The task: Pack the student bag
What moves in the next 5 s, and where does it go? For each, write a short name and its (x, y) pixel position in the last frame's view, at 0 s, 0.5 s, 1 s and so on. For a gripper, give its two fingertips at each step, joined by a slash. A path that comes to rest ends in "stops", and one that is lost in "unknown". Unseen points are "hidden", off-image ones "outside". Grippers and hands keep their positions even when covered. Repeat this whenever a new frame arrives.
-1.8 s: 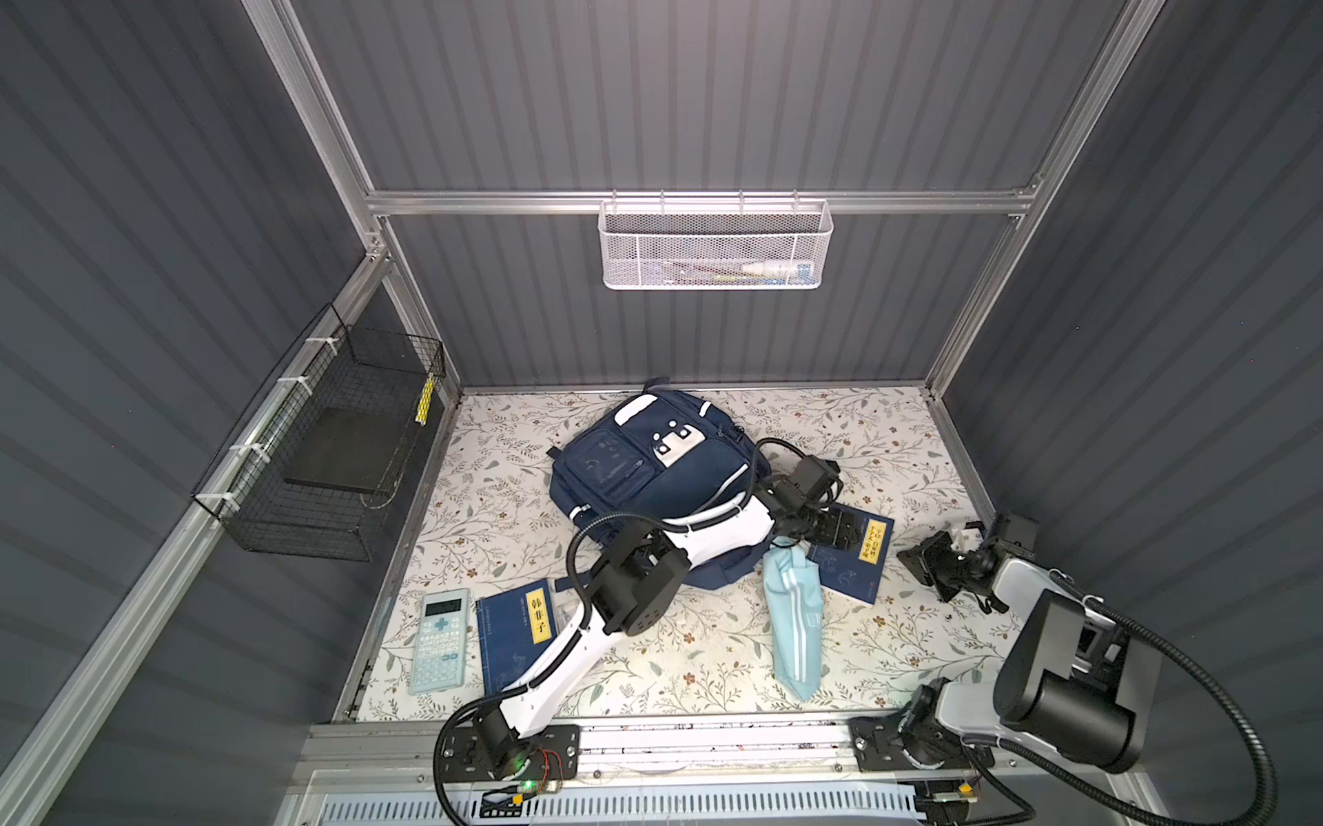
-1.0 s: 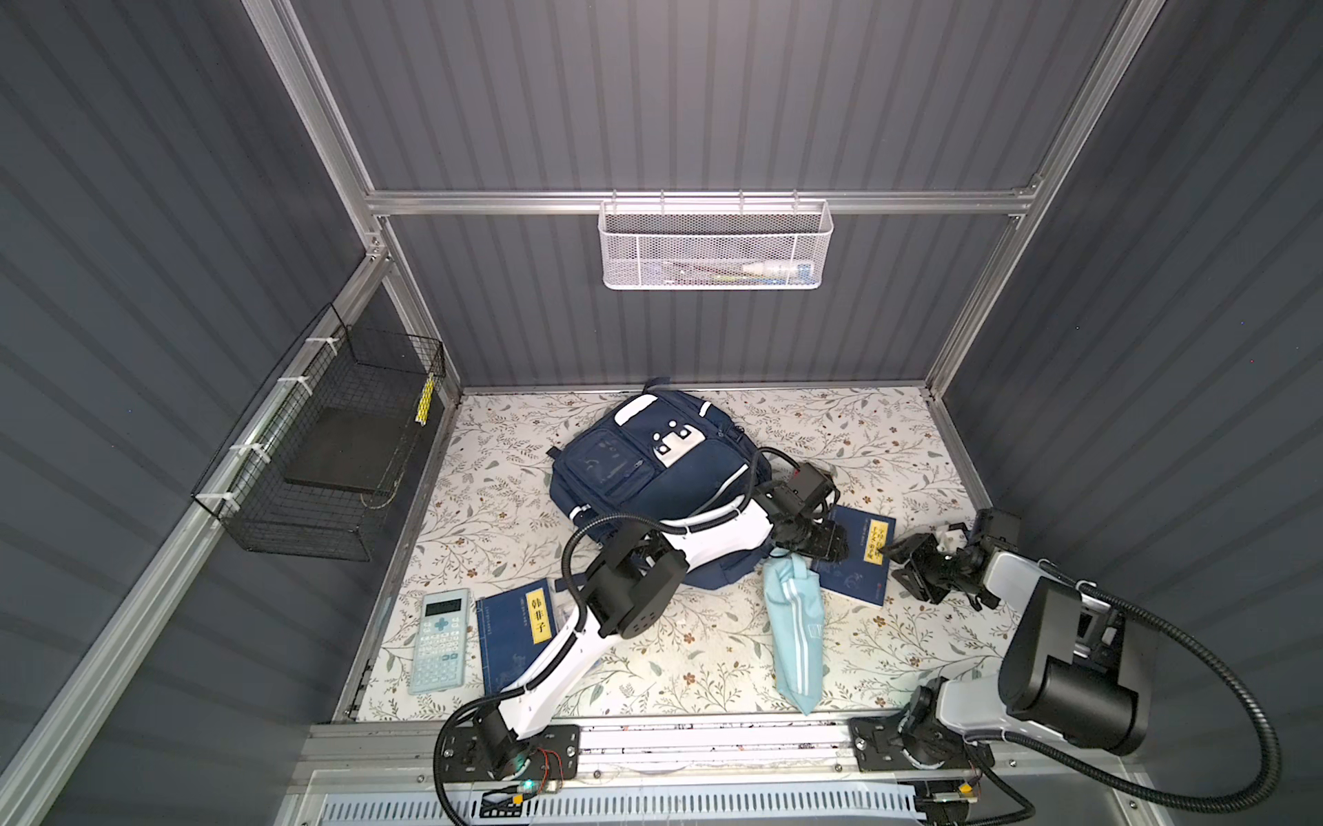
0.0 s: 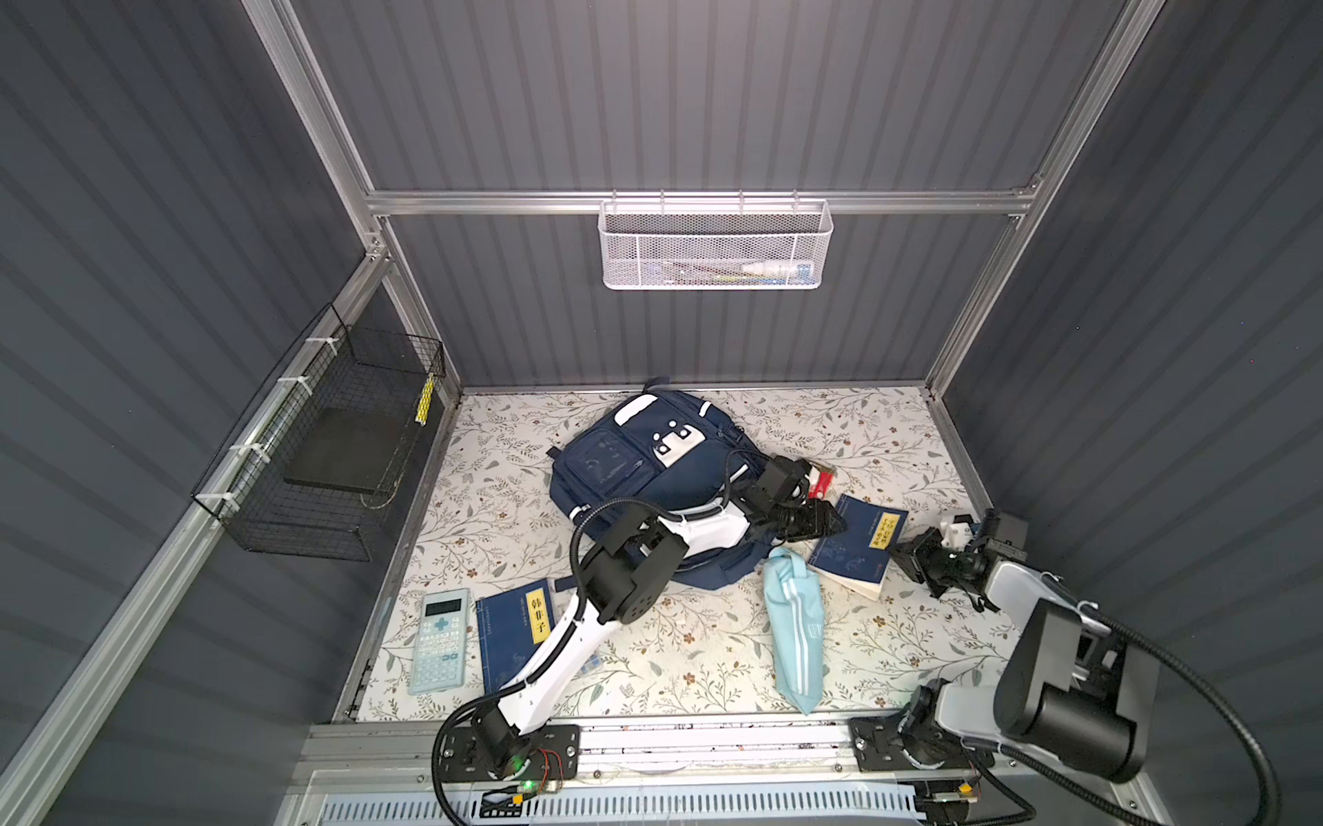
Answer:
blue book with yellow label: (858, 541) (864, 529) (866, 517) (864, 505) (867, 492) (860, 491) (825, 495) (751, 490) hidden hidden hidden
robot's left gripper: (826, 531)/(849, 527) (831, 538)/(847, 535) (846, 501)/(847, 500) (841, 503)/(843, 502) (794, 501)/(832, 493) (711, 490)/(745, 502) (721, 507)/(722, 508) (706, 441)/(708, 442) (706, 440)/(709, 440) (707, 440)/(722, 443) (614, 498)/(665, 495)
robot's right gripper: (889, 548)/(889, 549) (889, 534)/(890, 535) (884, 520)/(897, 553) (884, 497)/(888, 513) (887, 496)/(888, 497) (885, 491)/(886, 493) (852, 498)/(853, 499) (772, 498)/(773, 500) (704, 451)/(706, 453) (745, 457)/(757, 473) (733, 512)/(762, 514)

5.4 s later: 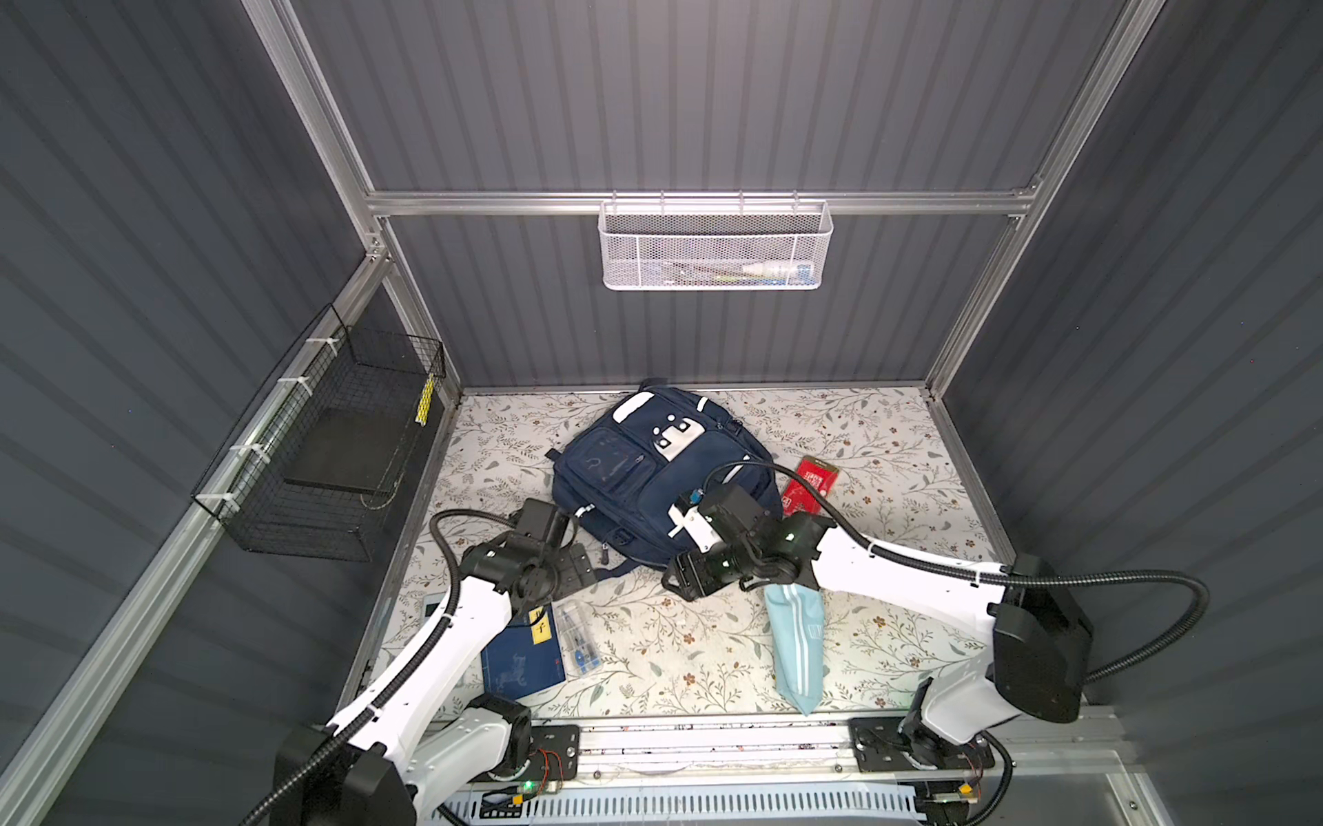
blue book with yellow label: (519, 638) (519, 638) (519, 638) (519, 638) (519, 638) (519, 638) (519, 638) (517, 630) (514, 623) (541, 598) (593, 554)
robot's left gripper: (529, 595)/(581, 571) (491, 628)/(537, 591) (492, 642)/(534, 601) (520, 611)/(552, 573) (502, 621)/(540, 588) (487, 625)/(526, 589) (485, 623)/(522, 587) (496, 597)/(524, 567) (507, 586)/(532, 556) (514, 579)/(539, 549) (551, 528)/(577, 509)
robot's right gripper: (664, 582)/(691, 568) (644, 594)/(668, 581) (643, 584)/(663, 575) (598, 600)/(616, 590) (546, 643)/(564, 630) (532, 626)/(556, 617) (538, 626)/(565, 617) (536, 598)/(560, 593) (539, 582)/(555, 581) (553, 577)/(556, 577) (615, 484)/(616, 484)

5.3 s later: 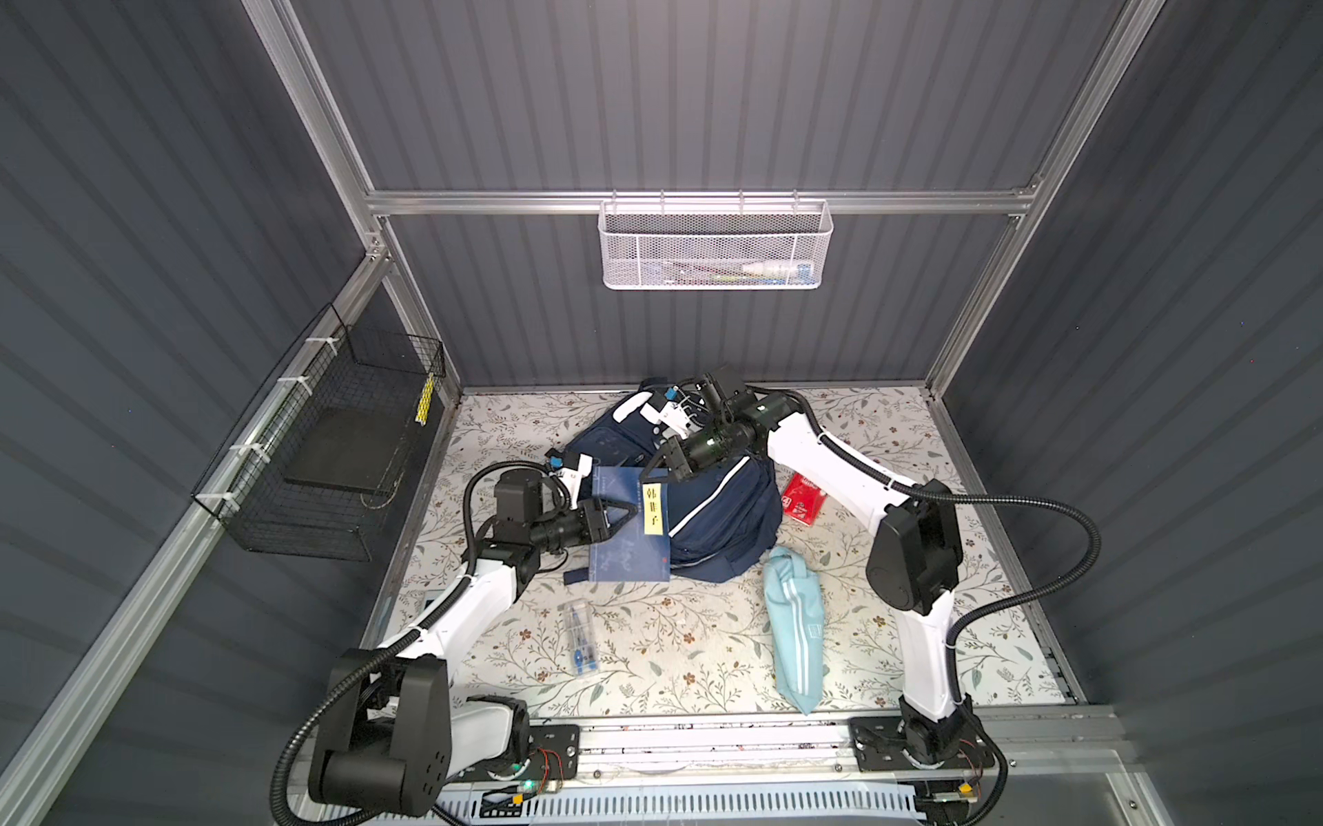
blue book with yellow label: (628, 525) (645, 513) (699, 489) (750, 494) (801, 498) (830, 505) (766, 498) (719, 475) hidden hidden hidden
robot's left gripper: (623, 511)/(634, 508) (634, 493)/(636, 492) (696, 472)/(697, 471) (698, 478)/(707, 474) (695, 469)/(739, 475) (723, 502)/(726, 503) (702, 447)/(704, 448) (703, 445)/(705, 446) (705, 456)/(707, 456) (689, 473)/(734, 477) (584, 526)/(614, 503)
robot's right gripper: (639, 482)/(640, 481) (686, 502)/(708, 499) (707, 506)/(720, 503) (720, 497)/(720, 497) (826, 483)/(828, 484) (845, 511)/(846, 512) (769, 511)/(770, 512) (687, 470)/(688, 472) (736, 475)/(752, 489) (744, 523)/(784, 522) (680, 575)/(716, 565)

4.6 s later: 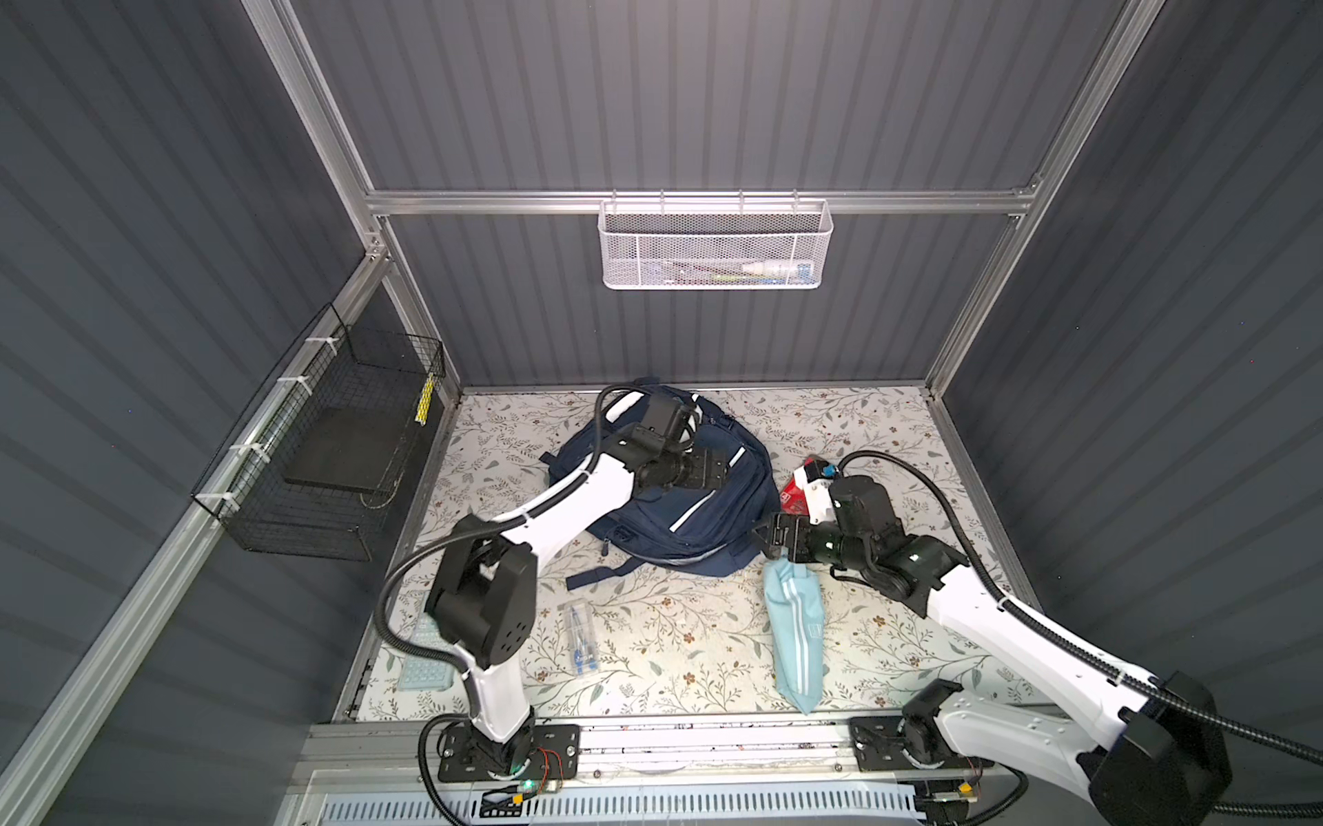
robot's left gripper: (680, 467)/(725, 468) (583, 540)/(611, 516) (599, 518)/(600, 517) (610, 526)/(610, 525) (612, 521)/(612, 521) (612, 523)/(612, 523) (605, 524)/(605, 524) (607, 522)/(607, 522) (577, 505)/(600, 479) (614, 555)/(634, 528) (614, 530)/(614, 530)
robot's right gripper: (750, 529)/(789, 530) (663, 579)/(698, 569) (664, 557)/(697, 552) (631, 575)/(659, 561) (612, 549)/(638, 536) (629, 542)/(630, 541) (670, 551)/(671, 550) (751, 540)/(752, 540) (688, 551)/(689, 550) (649, 558)/(650, 557) (701, 539)/(702, 538)

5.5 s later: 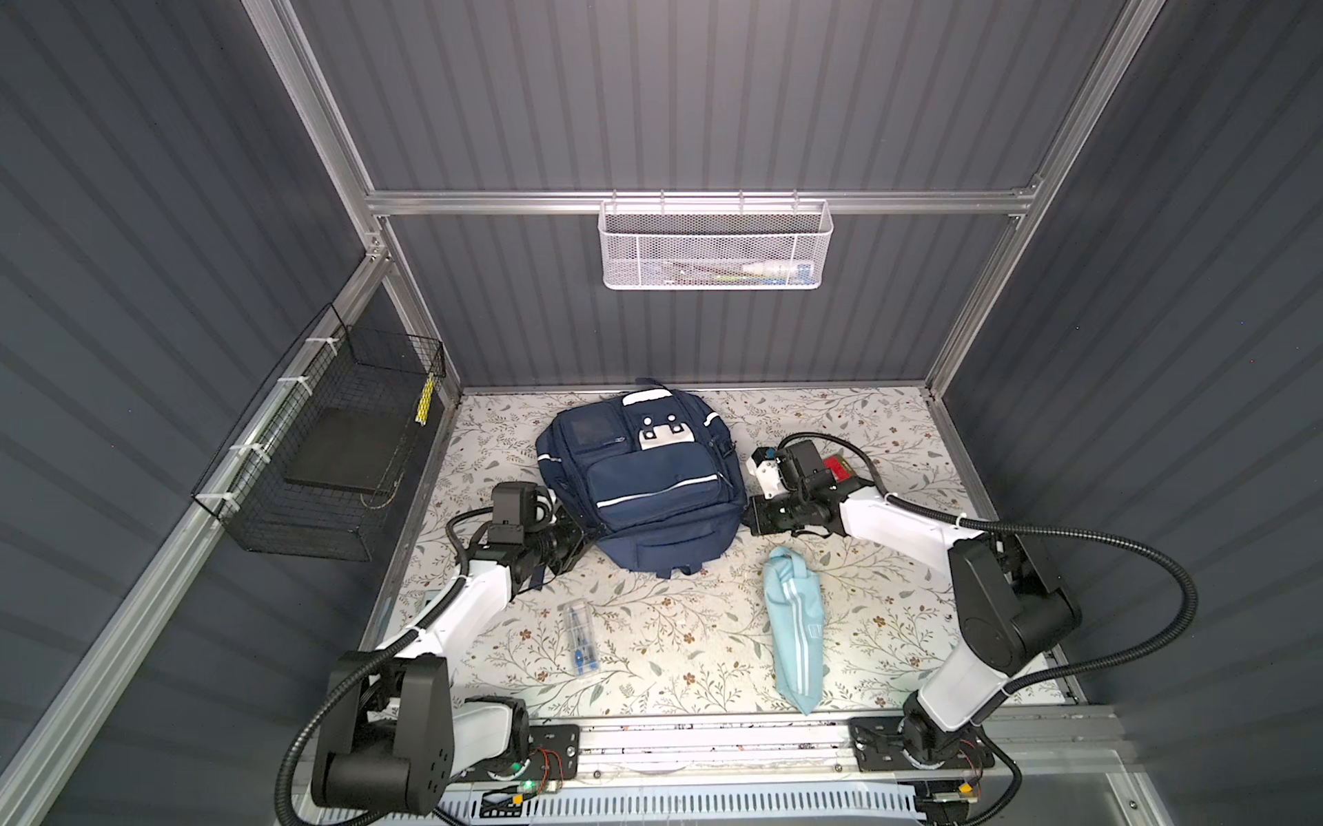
robot's left gripper: (600, 529)/(601, 529) (547, 504)/(568, 482) (613, 553)/(635, 533) (631, 545)/(631, 544) (614, 539)/(615, 538) (598, 537)/(603, 534) (606, 520)/(632, 507) (690, 520)/(725, 518) (692, 520)/(726, 521) (705, 524)/(705, 524) (669, 552)/(681, 551)
robot's right gripper: (745, 518)/(746, 518) (697, 555)/(697, 555) (641, 557)/(642, 557) (656, 562)/(657, 562) (721, 529)/(722, 529) (725, 541)/(738, 536) (726, 478)/(755, 465) (737, 492)/(762, 472) (742, 485)/(769, 471) (733, 492)/(759, 481) (728, 482)/(751, 460)

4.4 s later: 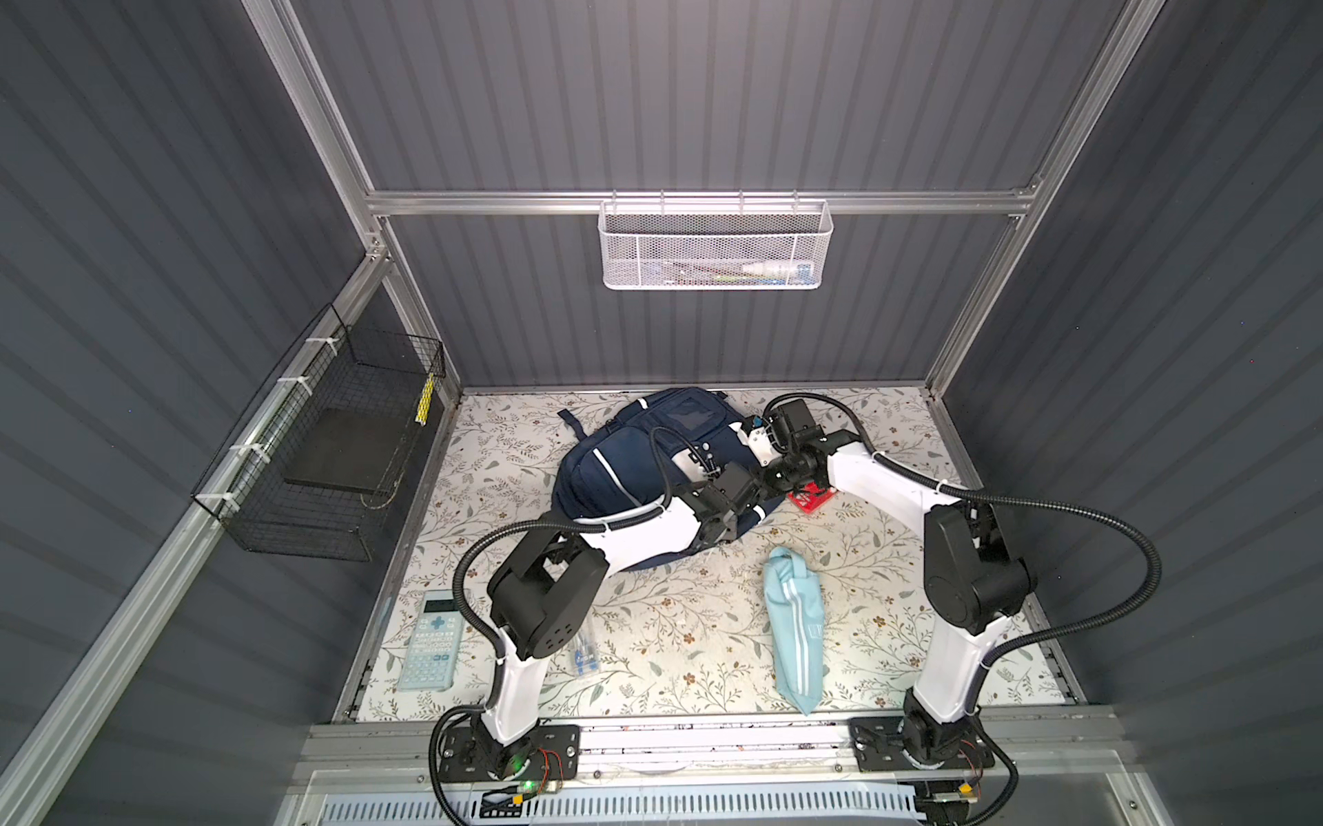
robot's left gripper: (707, 516)/(709, 516) (679, 549)/(692, 549) (613, 543)/(626, 540) (619, 524)/(649, 518) (638, 538)/(665, 534) (635, 530)/(656, 527) (643, 523)/(651, 523) (636, 516)/(636, 516) (627, 514)/(648, 513) (641, 511)/(662, 515) (644, 527)/(651, 529)
robot's right gripper: (735, 492)/(762, 480) (731, 492)/(755, 471) (705, 506)/(720, 483) (690, 537)/(698, 507) (691, 522)/(694, 514) stops

